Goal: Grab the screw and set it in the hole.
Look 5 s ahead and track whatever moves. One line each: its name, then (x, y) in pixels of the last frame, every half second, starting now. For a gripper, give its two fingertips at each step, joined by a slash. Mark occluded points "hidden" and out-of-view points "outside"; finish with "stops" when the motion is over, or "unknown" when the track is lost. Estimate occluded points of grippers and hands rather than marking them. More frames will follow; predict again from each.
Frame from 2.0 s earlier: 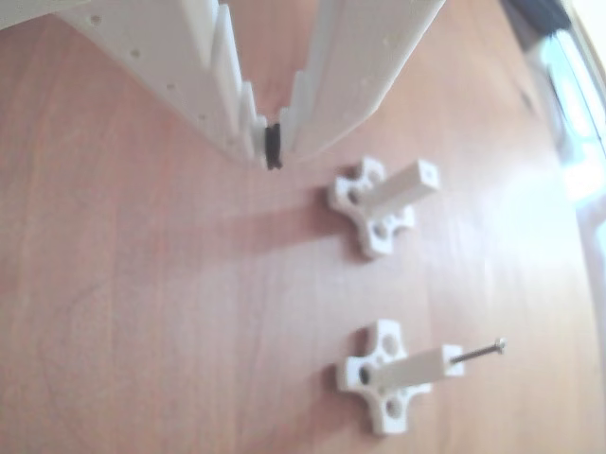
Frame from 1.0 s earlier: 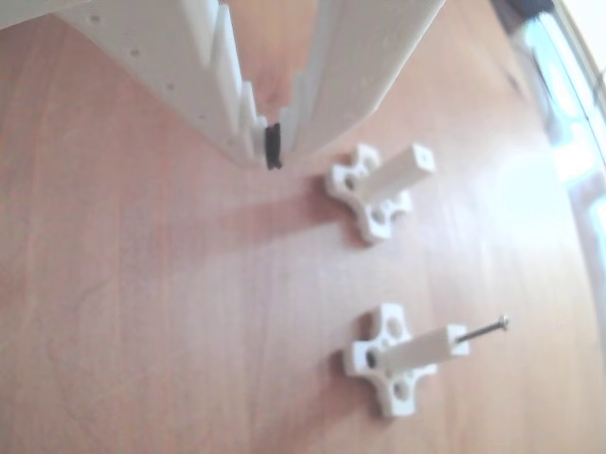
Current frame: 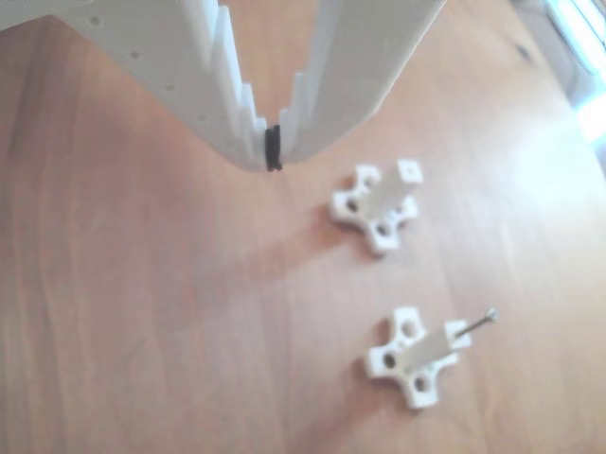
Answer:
silver metal screw: (475, 324) (400, 313) (324, 302) (342, 273) (339, 253) (328, 232) (329, 214) (322, 200) (315, 193) (311, 186) (306, 179)
white robot gripper: (270, 164)/(277, 163) (270, 165)/(286, 164) (271, 166)/(295, 166) (271, 166)/(338, 168) (271, 166)/(355, 168) (271, 166)/(355, 168) (271, 165)/(358, 168) stops

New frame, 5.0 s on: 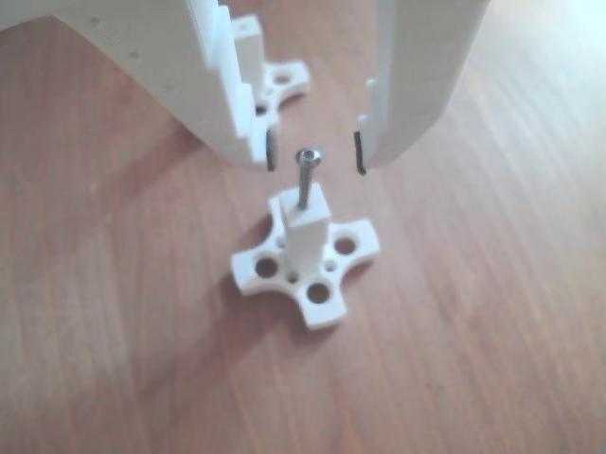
silver metal screw: (306, 179) (306, 179) (301, 177) (295, 175) (291, 173) (288, 170) (286, 168) stops
white robot gripper: (271, 164)/(361, 167) (271, 164)/(361, 167) (271, 164)/(357, 168) (271, 165)/(352, 168) (271, 166)/(341, 168) (271, 166)/(326, 167) (271, 166)/(311, 166) (271, 166)/(294, 165) (271, 167)/(288, 166) stops

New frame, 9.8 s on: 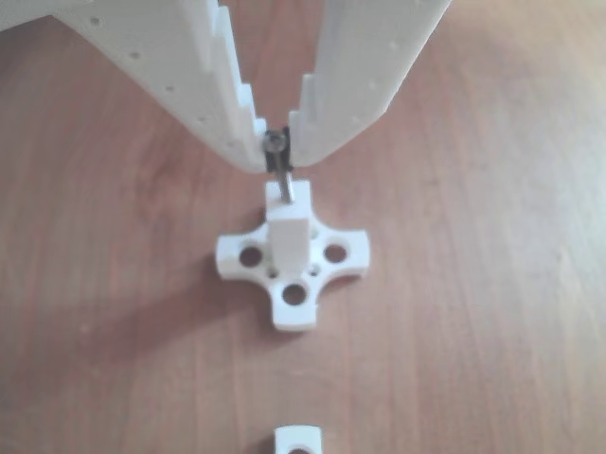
silver metal screw: (282, 169) (285, 165) (294, 161) (319, 157) (307, 164) (298, 164) (345, 135) (417, 100) stops
white robot gripper: (271, 166)/(288, 165) (271, 164)/(301, 165) (271, 164)/(327, 165) (271, 164)/(404, 165) (271, 165)/(471, 158) (271, 164)/(426, 157) (270, 162)/(289, 162) (270, 162)/(277, 161) stops

